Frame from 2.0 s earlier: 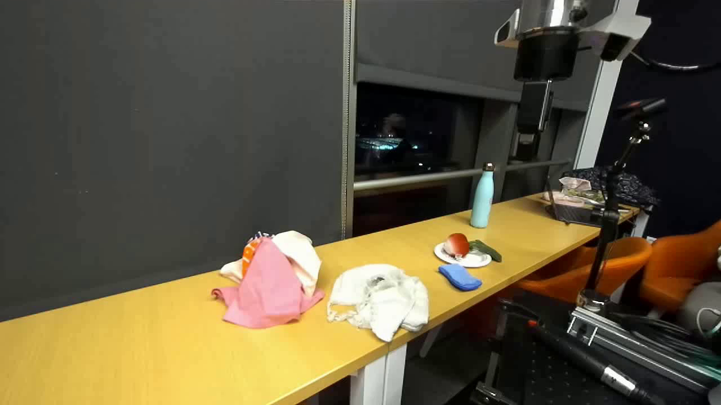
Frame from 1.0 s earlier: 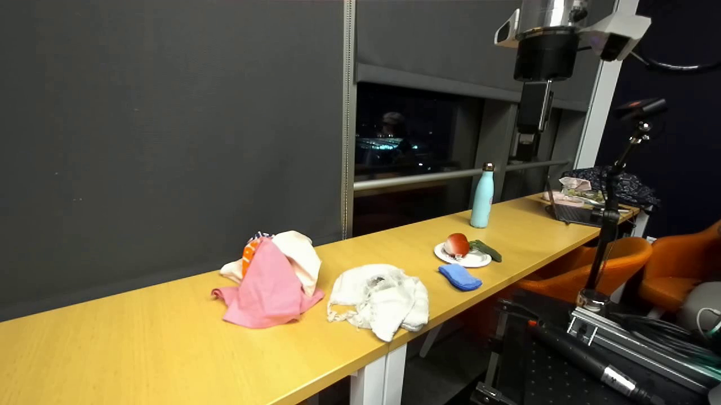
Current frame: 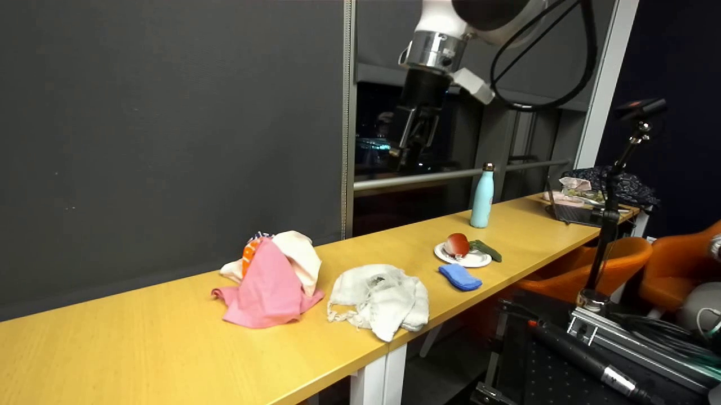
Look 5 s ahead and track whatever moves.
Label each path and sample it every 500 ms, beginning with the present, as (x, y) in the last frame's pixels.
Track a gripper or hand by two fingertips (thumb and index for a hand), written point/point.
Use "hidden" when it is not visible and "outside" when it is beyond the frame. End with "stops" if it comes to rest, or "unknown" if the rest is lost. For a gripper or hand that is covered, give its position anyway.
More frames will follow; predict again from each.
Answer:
peach printed T-shirt: (279, 261) (279, 261) (279, 261) (279, 261) (279, 262) (275, 258) (275, 254) (301, 242) (328, 230) (343, 235) (354, 245)
operator's hand: outside outside (717, 258)/(710, 267) (718, 259)/(711, 269) (719, 260)/(713, 270) outside outside outside (711, 240)/(703, 249) outside outside
gripper: (412, 164)/(395, 168) (367, 193)/(347, 200) (343, 224)/(323, 235) (325, 244)/(303, 257) (308, 257)/(286, 269) (288, 251)/(279, 256) (272, 231)/(271, 231) (290, 171)/(289, 172) (337, 160)/(336, 160) (390, 175)/(388, 176) (411, 185)/(397, 194)

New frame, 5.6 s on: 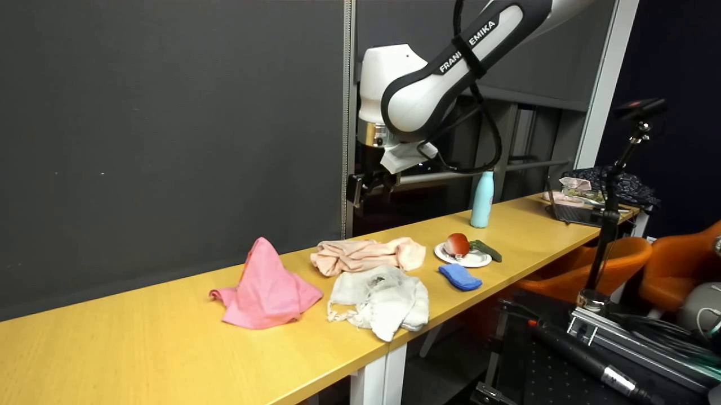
pink cloth: (266, 290) (266, 290) (266, 290) (266, 290) (266, 290) (266, 290) (263, 290) (247, 287) (220, 282) stops
white cloth: (380, 299) (380, 299) (380, 299) (380, 299) (378, 300) (368, 301) (345, 305) (315, 309) (279, 307) stops
gripper: (385, 200)/(361, 212) (418, 221)/(393, 237) (430, 256)/(405, 272) (431, 267)/(405, 281) (427, 280)/(400, 295) (412, 284)/(383, 298) (379, 293)/(347, 303) (338, 293)/(303, 301) (300, 283)/(263, 291) (301, 250)/(264, 253) (369, 233)/(337, 238)

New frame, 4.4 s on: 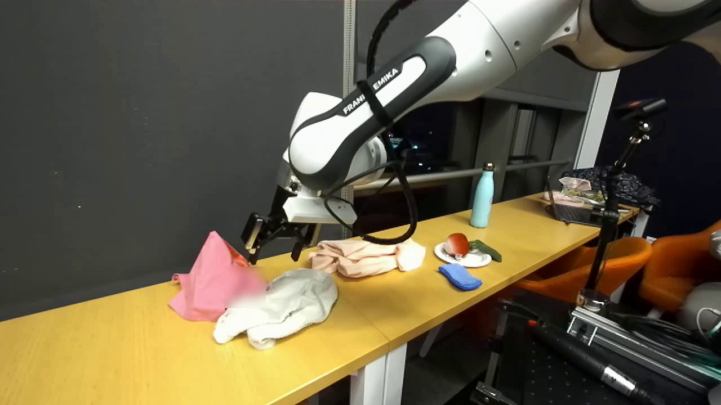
blue sponge: (460, 277) (460, 277) (460, 277) (460, 277) (460, 277) (460, 277) (462, 276) (467, 268) (471, 261) (476, 255) (485, 248)
white plate: (463, 255) (463, 255) (463, 255) (463, 255) (463, 255) (463, 255) (463, 255) (462, 253) (460, 249) (457, 245) (452, 239)
green toy cucumber: (486, 250) (486, 250) (486, 250) (486, 250) (486, 250) (486, 250) hidden hidden hidden hidden (451, 228)
operator's hand: outside outside (713, 242)/(704, 252) outside outside outside (718, 246)/(712, 256) (711, 243)/(703, 252) (703, 245)/(693, 254) (698, 243)/(686, 252) (697, 242)/(685, 251)
gripper: (294, 258)/(256, 262) (354, 232)/(321, 236) (426, 248)/(399, 258) (448, 253)/(422, 265) (428, 258)/(402, 271) (450, 278)/(425, 291) (459, 292)/(434, 303) (470, 284)/(445, 294) (478, 279)/(453, 288) (484, 272)/(459, 280) (500, 262)/(475, 268)

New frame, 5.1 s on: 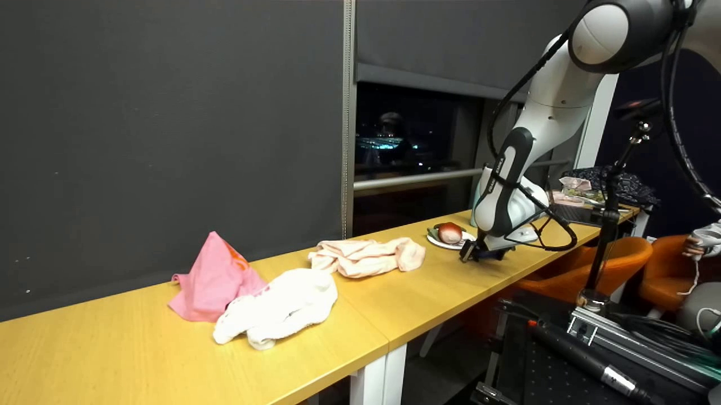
peach printed T-shirt: (367, 256) (367, 256) (367, 256) (367, 256) (367, 256) (367, 256) (367, 256) (367, 255) (366, 253) (366, 251) (381, 245)
blue sponge: (487, 247) (469, 248) (454, 250) (454, 256) stops
operator's hand: (697, 242)/(685, 251) (702, 240)/(691, 248) (707, 239)/(697, 247) (711, 246)/(703, 255) (713, 247)/(705, 256) (714, 247)/(706, 256) (717, 244)/(710, 252) outside outside outside (718, 210)/(712, 217)
gripper: (499, 260)/(474, 266) (473, 244)/(448, 247) (450, 236)/(425, 237) (434, 241)/(408, 242) (413, 245)/(388, 246) (406, 254)/(391, 256) (398, 253)/(397, 253) (394, 234)/(393, 234) (384, 214)/(383, 214) (382, 202)/(381, 202) (419, 176)/(418, 176)

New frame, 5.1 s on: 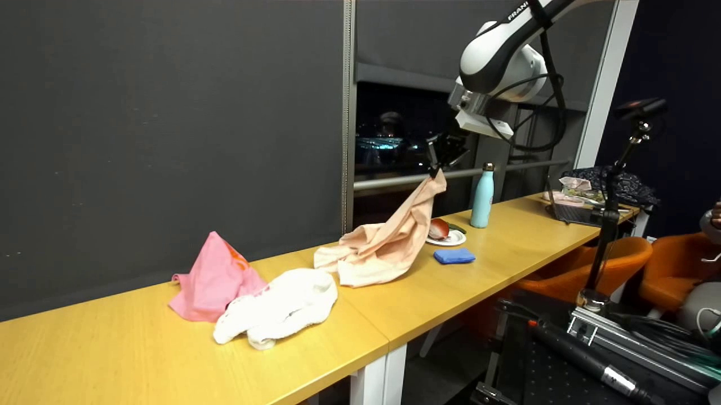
peach printed T-shirt: (385, 244) (443, 240) (469, 230) (437, 216) (382, 196) (422, 206) (410, 202) (395, 242) (395, 307) (398, 315) (398, 315)
blue sponge: (454, 256) (455, 256) hidden (479, 244) stops
operator's hand: (718, 210)/(712, 217) (706, 200)/(692, 213) (712, 201)/(697, 215) outside (709, 192)/(694, 206) outside outside outside outside (715, 231)/(706, 238) (713, 234)/(704, 242)
gripper: (434, 177)/(433, 176) (491, 173)/(490, 173) (494, 158)/(493, 158) (426, 126)/(425, 125) (414, 104)/(413, 103) (446, 120)/(445, 120) (414, 115)/(413, 115) (420, 132)/(417, 131) (475, 177)/(461, 175) (472, 193)/(450, 198) (471, 215)/(447, 222)

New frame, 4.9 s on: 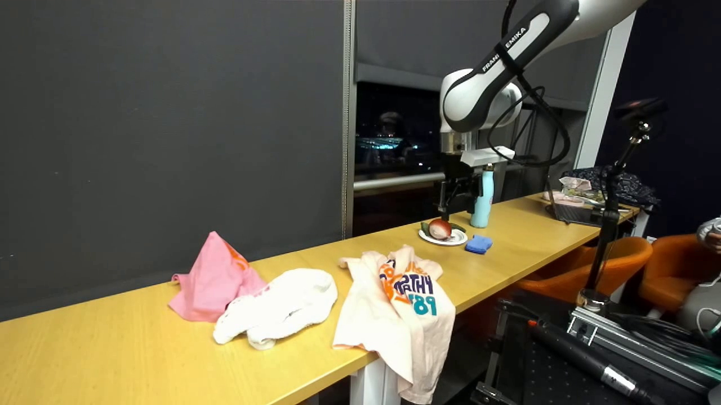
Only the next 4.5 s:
peach printed T-shirt: (398, 315) (398, 315) (398, 315) (398, 315) (398, 315) (399, 314) (411, 304) (433, 289) (441, 283) (442, 282)
operator's hand: (713, 233)/(704, 241) (713, 240)/(704, 248) (715, 242)/(706, 252) (716, 244)/(708, 254) (715, 243)/(707, 252) (707, 242)/(697, 252) (698, 243)/(685, 254) (691, 246)/(677, 257) (701, 241)/(690, 251) (711, 236)/(703, 245)
gripper: (471, 212)/(447, 220) (475, 231)/(451, 239) (458, 244)/(433, 251) (445, 256)/(419, 260) (443, 261)/(422, 265) (437, 263)/(432, 264) (440, 243)/(440, 243) (432, 228)/(431, 229) (427, 225)/(420, 226) (410, 204)/(389, 206)

